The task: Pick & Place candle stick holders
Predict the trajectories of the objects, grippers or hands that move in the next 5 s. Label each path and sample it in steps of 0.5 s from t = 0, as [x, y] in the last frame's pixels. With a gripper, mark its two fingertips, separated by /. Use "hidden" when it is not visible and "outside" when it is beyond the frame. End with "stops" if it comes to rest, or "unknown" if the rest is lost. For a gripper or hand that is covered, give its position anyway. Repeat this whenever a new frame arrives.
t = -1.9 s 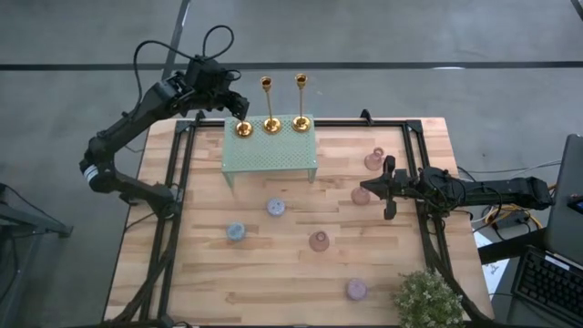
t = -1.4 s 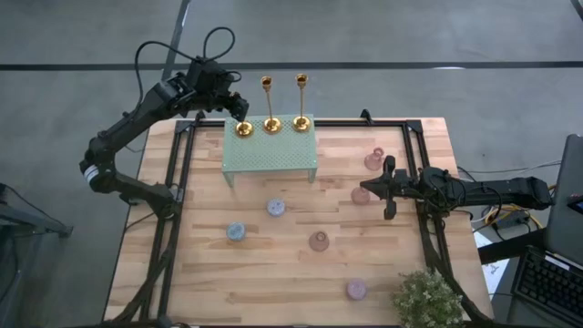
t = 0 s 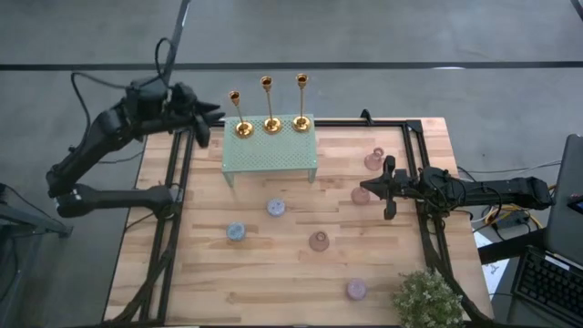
robot's left gripper: [218, 108]/[222, 114] [222, 151]/[222, 152] [224, 174]/[224, 174] [227, 186]/[227, 186] [217, 186]/[217, 186] [228, 187]/[228, 187] stops
robot's right gripper: [360, 184]/[360, 184] [360, 184]/[360, 184] [360, 184]/[360, 184] [360, 184]/[360, 184] [360, 184]/[360, 184] [360, 184]/[360, 184] [360, 184]/[360, 184] [362, 180]/[362, 180] [361, 181]/[361, 181] [344, 206]/[344, 205] [357, 208]/[359, 202]

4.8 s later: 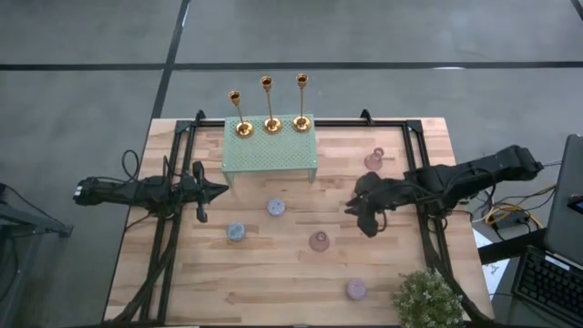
robot's right gripper: [345, 211]/[346, 206] [363, 208]/[364, 204] [362, 200]/[363, 196] [361, 201]/[362, 196] [362, 196]/[363, 190] [361, 199]/[363, 193] [362, 200]/[362, 197] [357, 198]/[358, 198] [334, 181]/[335, 180] [312, 150]/[312, 148] [304, 145]/[304, 144]

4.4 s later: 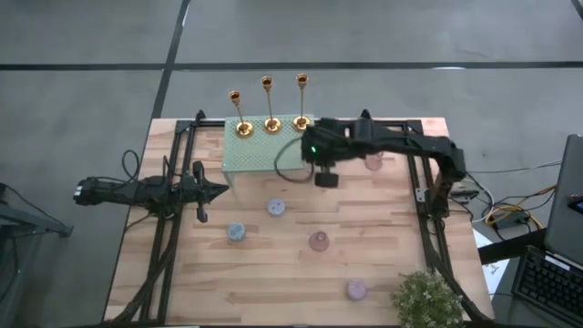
robot's right gripper: [316, 156]/[316, 155] [305, 145]/[305, 144] [302, 143]/[302, 141] [301, 140]/[301, 137] [301, 136]/[301, 131] [301, 136]/[300, 132] [301, 135]/[301, 131] [301, 172]/[301, 167] [308, 221]/[307, 215] [316, 245]/[315, 238] [322, 250]/[321, 242]

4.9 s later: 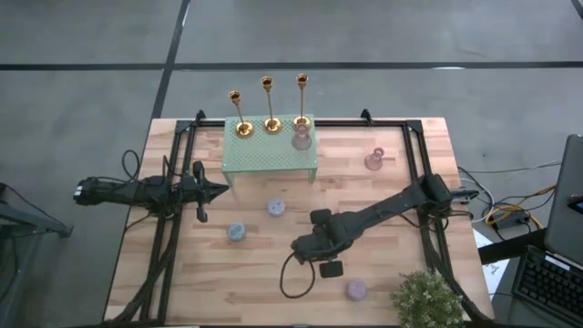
robot's right gripper: [320, 250]/[319, 242] [323, 248]/[322, 241] [321, 242]/[321, 241] [304, 229]/[304, 228] [274, 171]/[274, 170] [278, 146]/[278, 144] [279, 143]/[279, 142] [281, 139]/[281, 138] stops

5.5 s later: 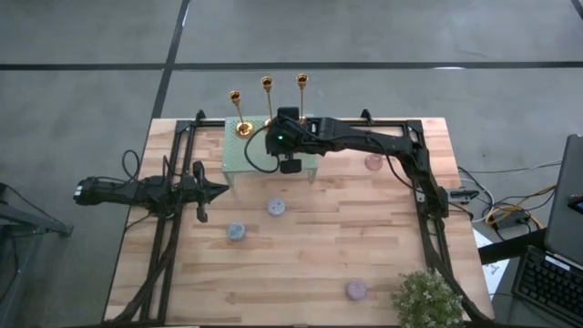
robot's right gripper: [277, 140]/[277, 138] [284, 139]/[284, 139] [289, 136]/[289, 136] [283, 136]/[283, 136] [280, 134]/[280, 134] [283, 141]/[283, 141] [302, 159]/[302, 159] [330, 165]/[330, 165] [362, 162]/[362, 162] [368, 155]/[368, 155] [365, 156]/[372, 151]

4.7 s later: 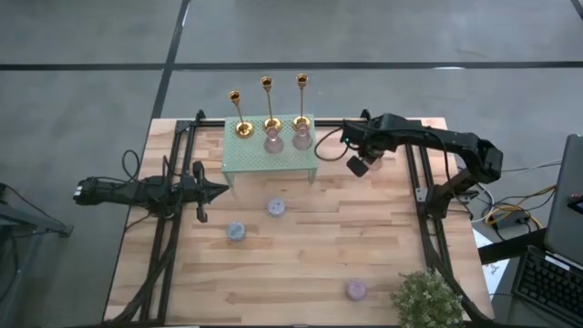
pink glass candle holder: [374, 159] [374, 159] [374, 159] [374, 159] [370, 167] [364, 177] [361, 183] hidden hidden hidden hidden
robot's right gripper: [367, 154]/[369, 152] [365, 157]/[373, 151] [368, 154]/[376, 148] [373, 159]/[379, 154] [375, 162]/[379, 158] [366, 169]/[368, 168] [358, 193]/[359, 192] [335, 221]/[335, 219] [316, 229]/[316, 227] [300, 231]/[300, 229] [289, 234]/[289, 232]

